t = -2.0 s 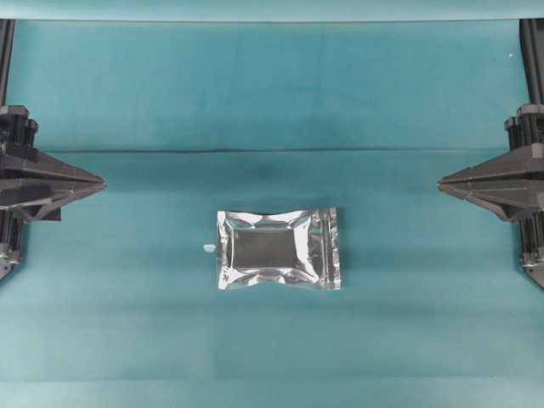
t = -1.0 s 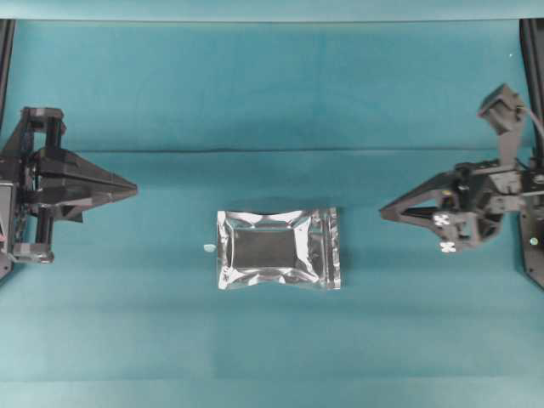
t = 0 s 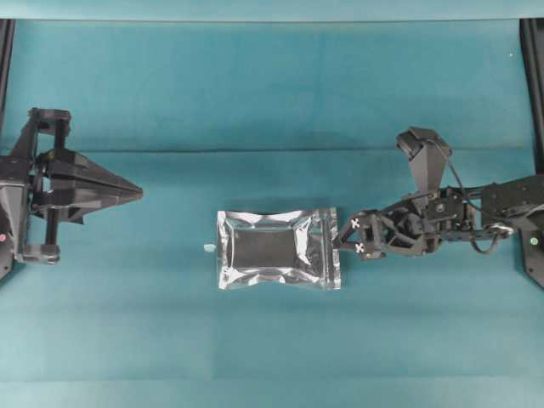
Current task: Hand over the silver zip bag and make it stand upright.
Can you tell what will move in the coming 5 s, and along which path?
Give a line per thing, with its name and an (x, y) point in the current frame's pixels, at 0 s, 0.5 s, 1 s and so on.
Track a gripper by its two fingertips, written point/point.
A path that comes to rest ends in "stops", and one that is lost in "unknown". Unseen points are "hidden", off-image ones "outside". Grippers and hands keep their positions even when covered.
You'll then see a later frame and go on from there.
silver zip bag: (279, 249) (279, 249) (278, 249) (276, 249) (274, 247) (270, 243) (282, 234) (288, 229) (283, 230) (278, 229) (276, 227)
robot's left gripper: (146, 190)/(146, 191) (149, 193)/(149, 195) (150, 193)/(150, 194) (150, 194)/(150, 195) (150, 193)/(150, 194) (150, 193)/(150, 195) (145, 191)/(145, 192) (145, 190)/(145, 192) (145, 192)/(144, 193) (145, 186)/(144, 203) (145, 171)/(142, 222)
robot's right gripper: (331, 241)/(366, 238) (314, 240)/(348, 238) (302, 239)/(336, 238) (316, 239)/(322, 238) (315, 238)/(315, 238) (302, 221)/(303, 221) (299, 212)/(299, 212) (284, 206)/(285, 205) (276, 213)/(276, 213) (269, 204)/(269, 203) (268, 200)/(268, 199)

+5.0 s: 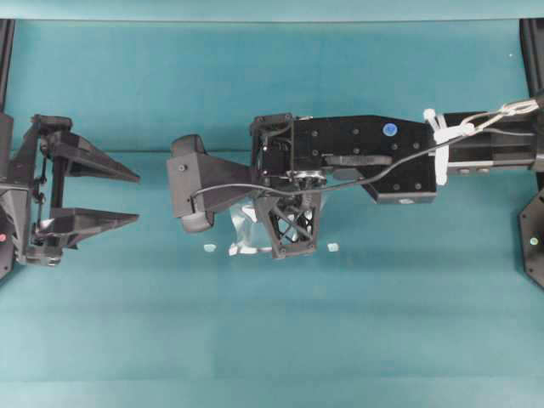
robot's left gripper: (145, 171)/(143, 222) (157, 180)/(156, 230) (159, 181)/(158, 230) (160, 181)/(159, 231) (192, 196)/(192, 244) (232, 212)/(232, 261) (246, 207)/(249, 254) (262, 214)/(266, 260) (266, 216)/(269, 261) (279, 212)/(284, 256) (282, 228)/(284, 245)
robot's right gripper: (268, 200)/(268, 199) (268, 197)/(268, 196) (264, 206)/(264, 205) (265, 205)/(264, 204) (267, 208)/(267, 207) (270, 210)/(270, 209) (265, 216)/(265, 215) stops

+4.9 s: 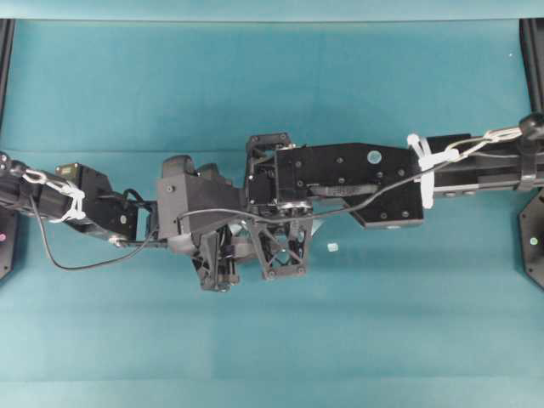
robot's right gripper: (267, 217)/(267, 216) (268, 218)/(268, 217) (271, 221)/(270, 216) (276, 248)/(269, 191) (289, 226)/(291, 166) (300, 231)/(306, 171) (336, 240)/(337, 180) (351, 244)/(351, 183) (358, 244)/(357, 183) stops

